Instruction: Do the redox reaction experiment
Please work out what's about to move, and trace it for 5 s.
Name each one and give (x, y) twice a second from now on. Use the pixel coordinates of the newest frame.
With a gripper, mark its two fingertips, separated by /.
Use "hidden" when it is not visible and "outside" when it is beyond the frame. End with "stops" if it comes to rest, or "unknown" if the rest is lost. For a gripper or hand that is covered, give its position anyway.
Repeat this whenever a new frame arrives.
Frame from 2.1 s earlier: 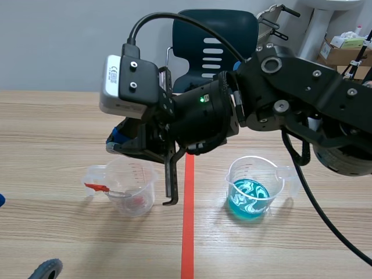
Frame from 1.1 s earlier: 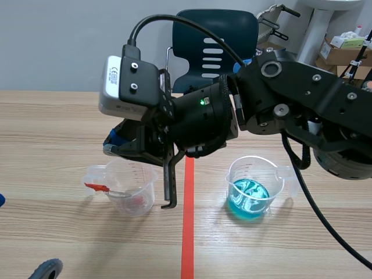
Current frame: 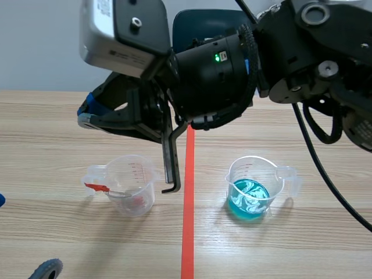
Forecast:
robot's right gripper: (87, 115)/(87, 113) (161, 150)/(160, 108) (191, 164)/(186, 107) (185, 193)/(175, 119) (157, 222)/(142, 145) (119, 217)/(106, 140) (111, 213)/(101, 141) (102, 205)/(96, 149) (103, 197)/(100, 159) (105, 183)/(104, 172) (104, 178)/(104, 176)

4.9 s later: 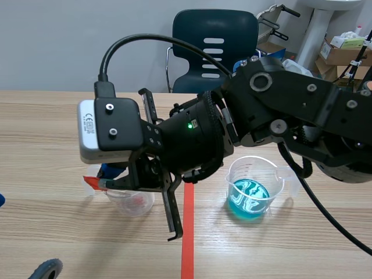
metal plate with red tape tab: (112, 191) (114, 182) (123, 161) (126, 133) (121, 110) (131, 91) stops
robot's right gripper: (104, 178)/(104, 177) (106, 155)/(106, 154) (137, 123)/(137, 121) (140, 85)/(140, 84) (143, 55)/(144, 54) (153, 29)/(154, 28) stops

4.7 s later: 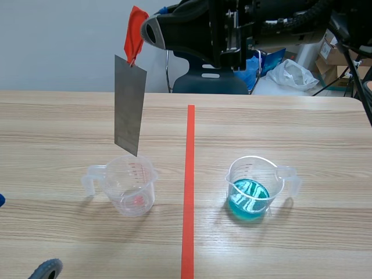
metal plate with red tape tab: (130, 90) (130, 90) (130, 90) (133, 91) (175, 91) (244, 87) (287, 82) (276, 100) (277, 106) (282, 106) (286, 107)
robot's right gripper: (152, 28)/(153, 27) (152, 28)/(153, 27) (152, 28)/(153, 27) (152, 28)/(153, 27) (196, 32)/(197, 32) (282, 24)/(283, 24) (333, 17)/(334, 16) (314, 34)/(314, 33) (311, 38)/(311, 38) (323, 38)/(323, 37) (325, 41)/(325, 40)

